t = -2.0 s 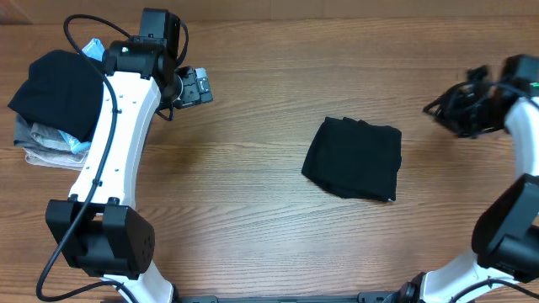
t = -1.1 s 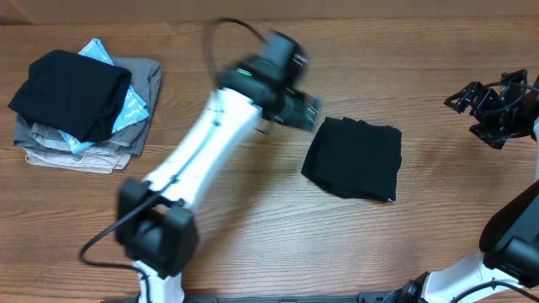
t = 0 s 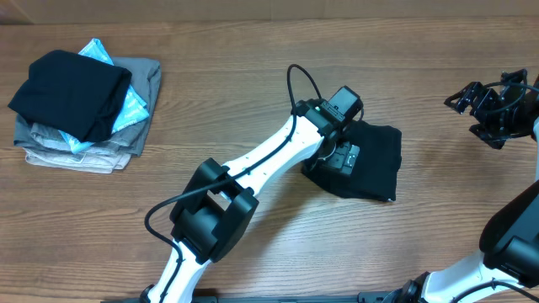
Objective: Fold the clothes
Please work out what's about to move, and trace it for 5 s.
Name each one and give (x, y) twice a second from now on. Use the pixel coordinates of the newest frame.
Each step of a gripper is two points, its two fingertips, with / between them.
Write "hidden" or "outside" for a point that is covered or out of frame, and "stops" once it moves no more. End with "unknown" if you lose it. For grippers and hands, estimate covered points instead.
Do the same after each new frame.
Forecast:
folded black garment: (355, 158) (355, 159) (353, 159) (352, 160) (350, 161) (348, 161) (292, 123) (180, 40) (128, 37) (85, 46) (75, 62)
robot's left gripper: (310, 156)/(348, 167) (310, 166)/(346, 177) (329, 172)/(332, 173) (297, 162)/(333, 174) (296, 163)/(332, 174) (318, 171)/(319, 172) (313, 130)/(314, 130) (163, 14)/(165, 13) (46, 1)/outside (42, 8)/(44, 7) (43, 42)/(44, 41)

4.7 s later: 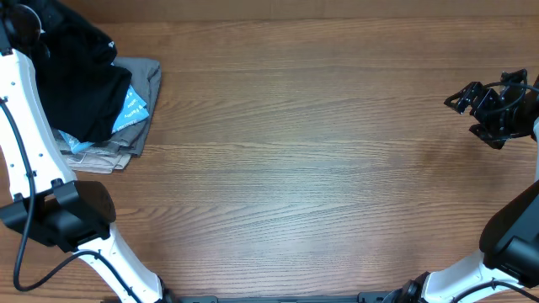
folded black garment: (71, 49) (77, 68) (78, 77) (74, 80) (70, 83) (68, 86) (66, 89) stops
robot's left gripper: (42, 18)/(43, 17) (50, 55)/(52, 54) (57, 107)/(73, 93) (28, 107)/(45, 90) (68, 104)/(68, 104) (88, 116)/(88, 116) (136, 41)/(141, 38) (162, 45)/(206, 35) stops
robot's right gripper: (444, 103)/(470, 128) (444, 103)/(470, 128) (445, 103)/(470, 128) (444, 103)/(470, 128) (445, 103)/(470, 128) (445, 103)/(470, 128) (445, 103)/(470, 128) (445, 103)/(470, 128) (439, 101)/(467, 125) (376, 111)/(422, 96) outside/(513, 248)

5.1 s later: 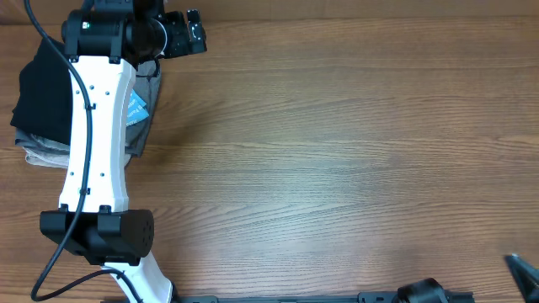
robot's left gripper: (159, 45)/(204, 35) (159, 45)/(204, 35) (159, 45)/(204, 35) (159, 45)/(204, 35) (159, 45)/(204, 35) (159, 45)/(204, 35) (159, 45)/(204, 35) (159, 45)/(204, 35) (128, 33)/(183, 24) (22, 184)/(108, 196) (104, 219)/(164, 223)
robot's right gripper: outside/(505, 252) (387, 205)/(441, 170) (377, 177)/(423, 158) (366, 175)/(407, 162) (375, 173)/(416, 169) (386, 172)/(432, 169) stops

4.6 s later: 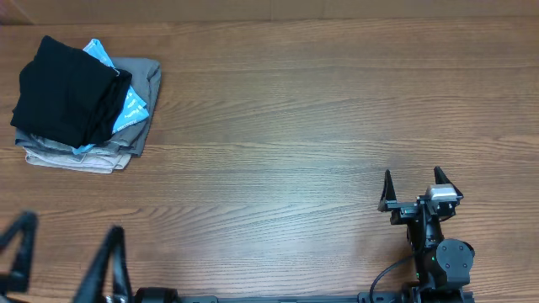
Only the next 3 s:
robot's left gripper: (36, 205)/(117, 217) (110, 208)/(168, 212) (132, 164)/(181, 167) (142, 172)/(186, 171) (142, 178)/(187, 177) stops

